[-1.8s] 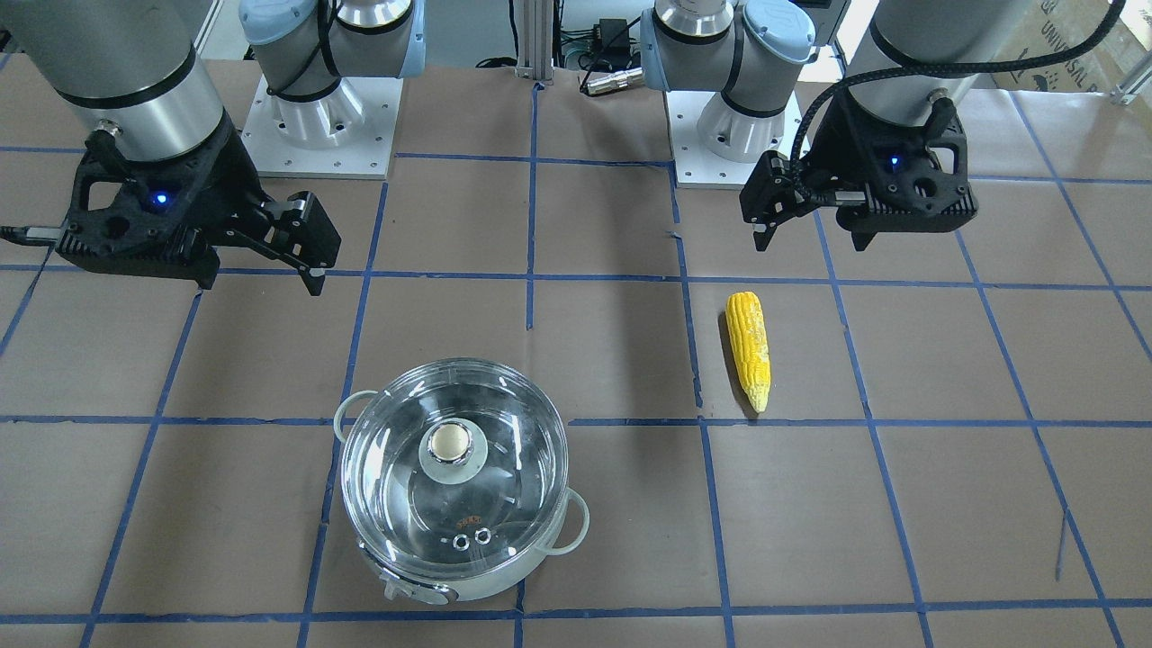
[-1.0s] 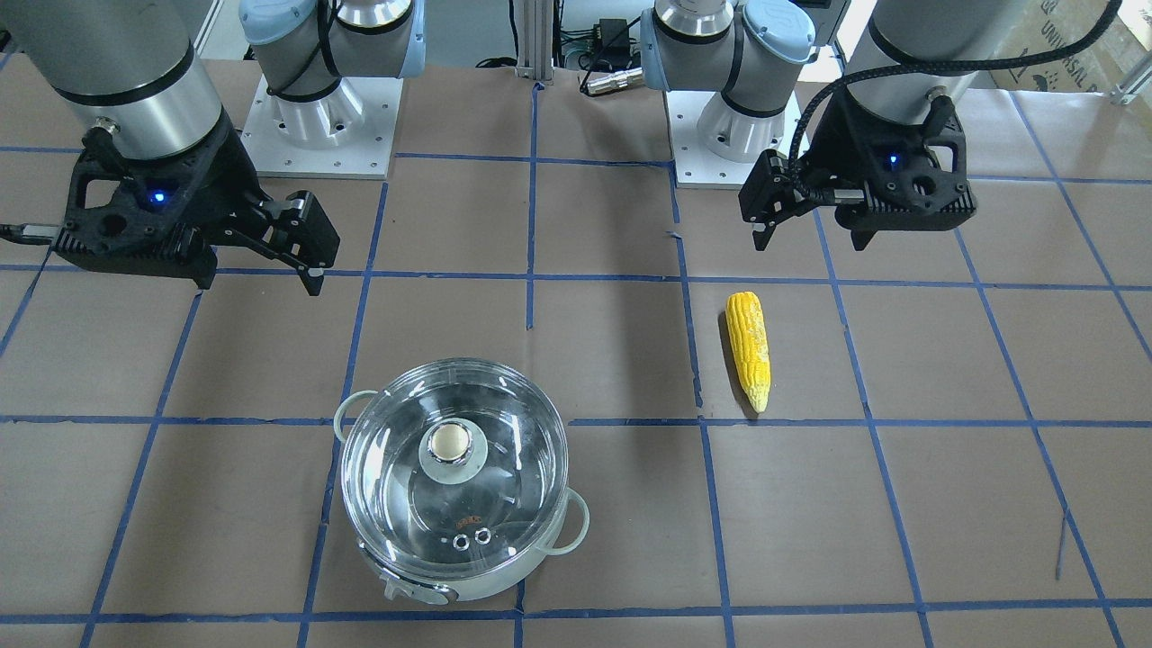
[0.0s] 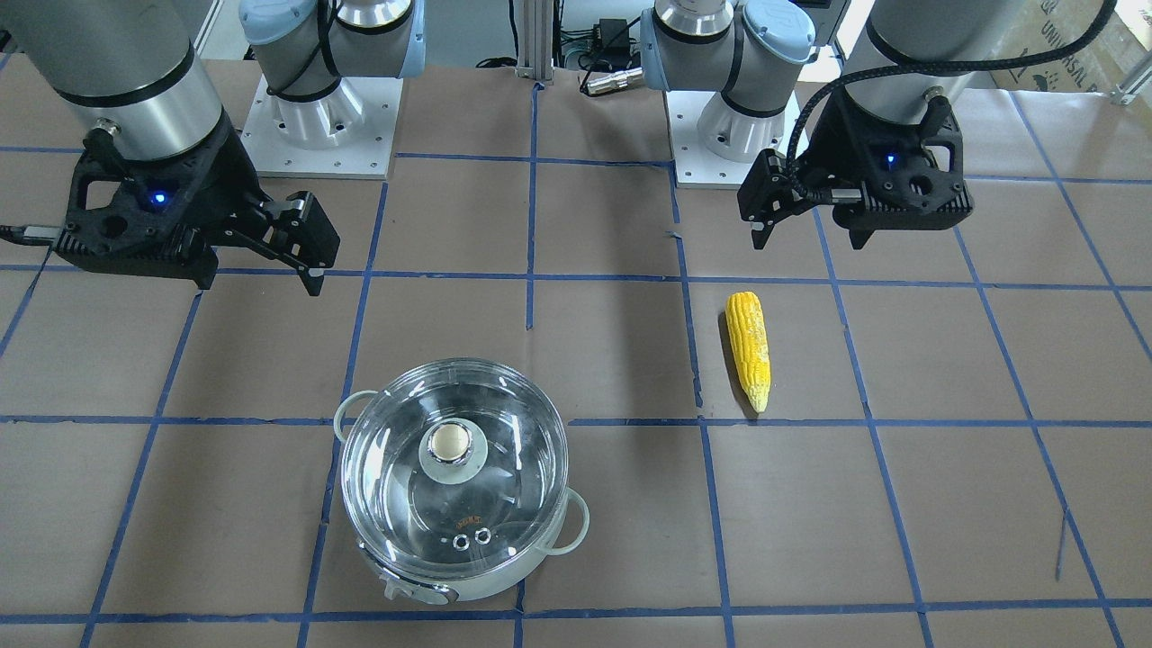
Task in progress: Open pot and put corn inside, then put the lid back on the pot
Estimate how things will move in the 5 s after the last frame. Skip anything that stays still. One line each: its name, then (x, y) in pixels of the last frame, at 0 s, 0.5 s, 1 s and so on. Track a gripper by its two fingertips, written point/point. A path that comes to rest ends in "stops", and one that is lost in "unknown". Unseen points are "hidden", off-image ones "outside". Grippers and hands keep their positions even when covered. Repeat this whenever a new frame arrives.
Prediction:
glass pot lid: (454, 466) (454, 466) (454, 466) (454, 466) (454, 466) (454, 466) (454, 466) (454, 466) (454, 466) (421, 438) (388, 411)
robot's right gripper: (316, 291)/(222, 283) (318, 292)/(225, 284) (345, 306)/(251, 296) (437, 360)/(350, 348) (473, 417)/(391, 408) (480, 438)/(400, 432) (480, 441)/(406, 435) (477, 442)/(413, 437) (481, 437)/(434, 433) (480, 426)/(436, 423) (436, 394)/(385, 390)

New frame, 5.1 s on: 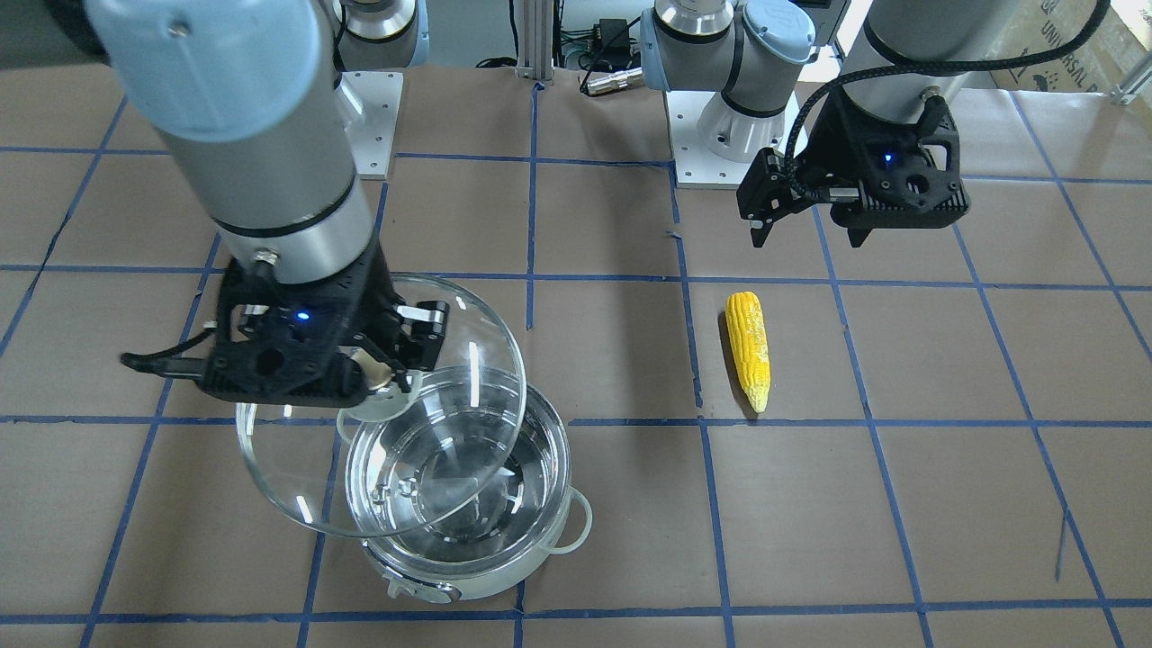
glass pot lid: (382, 405) (321, 356) (260, 308) (228, 285) (223, 286) stops
yellow corn cob: (749, 349) (749, 349) (749, 349) (749, 349) (749, 349) (749, 349) (751, 356) (755, 370) (742, 389) (681, 423) (599, 453)
robot's left gripper: (853, 236)/(759, 236) (853, 235)/(760, 235) (849, 239)/(757, 239) (821, 278)/(739, 276) (815, 299)/(745, 294) (798, 300)/(737, 298) (790, 308)/(733, 306) (774, 318)/(748, 317) (773, 345)/(743, 342) (695, 372)/(662, 371) (570, 398)/(536, 398)
robot's right gripper: (412, 387)/(360, 383) (252, 308)/(199, 303) (245, 270)/(196, 265) (252, 265)/(205, 261) (242, 269)/(194, 264) stops

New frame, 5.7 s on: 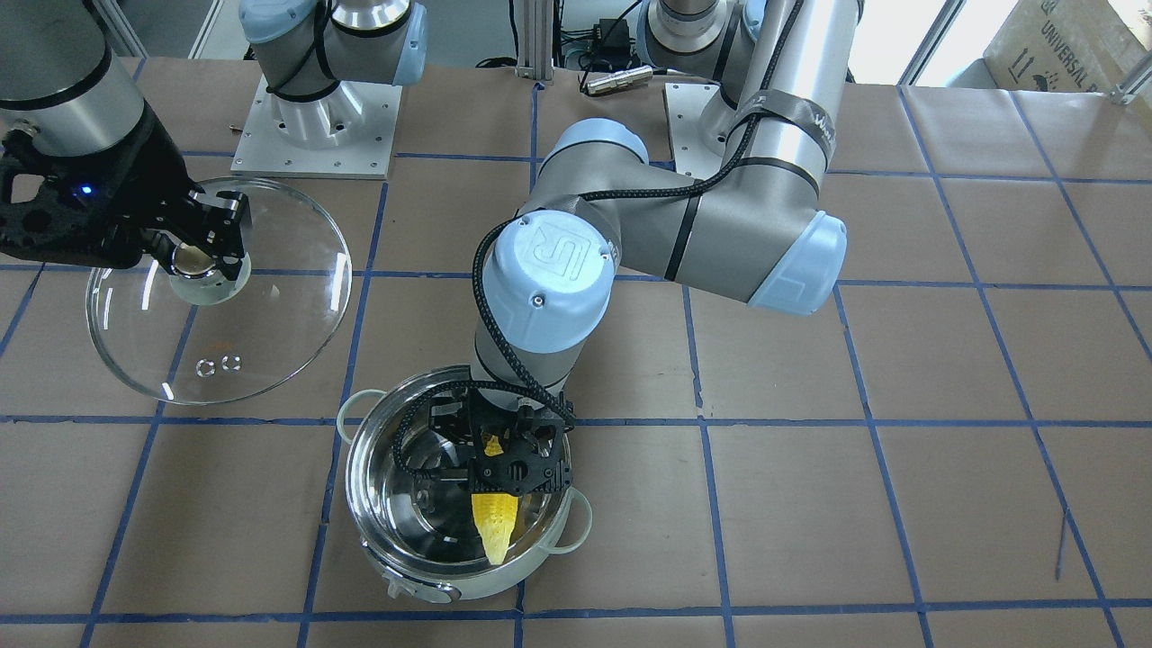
glass pot lid: (218, 290) (218, 291) (218, 291) (271, 302) (372, 349) (445, 420) (455, 448) (456, 452) (457, 455) stops
robot's left gripper: (505, 431)/(486, 431) (514, 437)/(477, 437) (552, 429)/(471, 429) (678, 392)/(591, 387) (803, 317)/(715, 309) (857, 264)/(766, 258) (854, 259)/(764, 255) (857, 249)/(766, 249) (863, 219)/(770, 220) stops
robot's right gripper: (240, 269)/(192, 264) (240, 271)/(191, 265) (239, 271)/(191, 266) (257, 273)/(209, 268) (398, 316)/(350, 311) (470, 403)/(424, 399) (479, 423)/(436, 418) (480, 425)/(437, 421) stops

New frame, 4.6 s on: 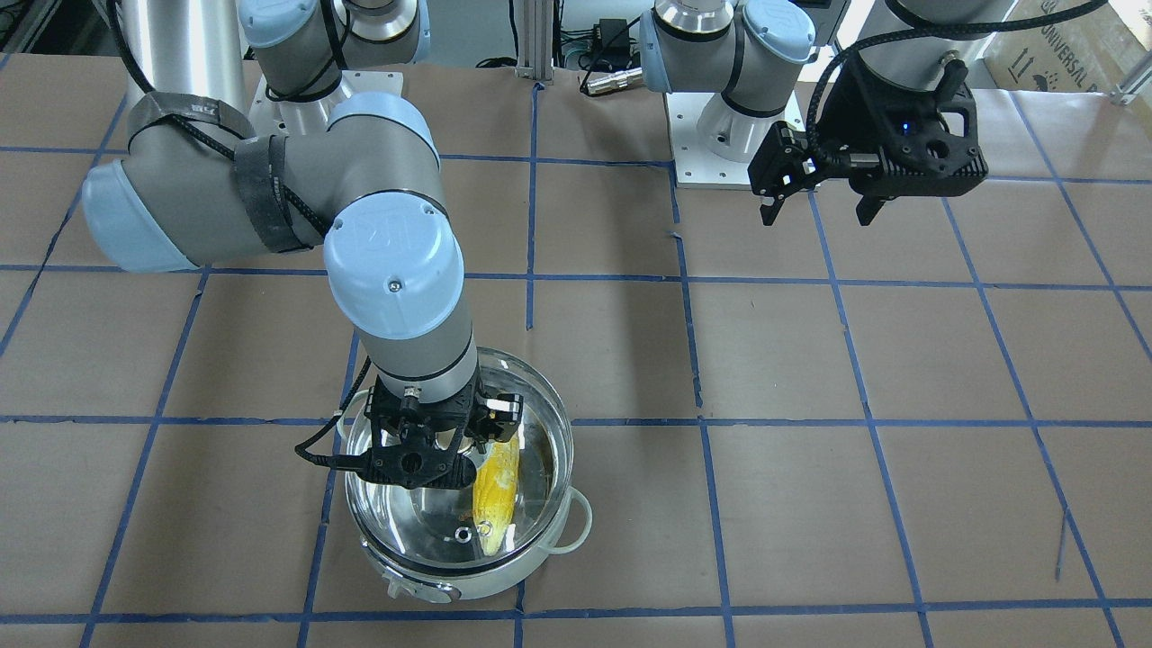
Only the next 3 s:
robot's right gripper: (481, 429)/(439, 425) (481, 434)/(438, 429) (484, 449)/(434, 444) (476, 450)/(418, 444) (361, 388)/(277, 377) (270, 297)/(181, 283) (269, 284)/(180, 271)

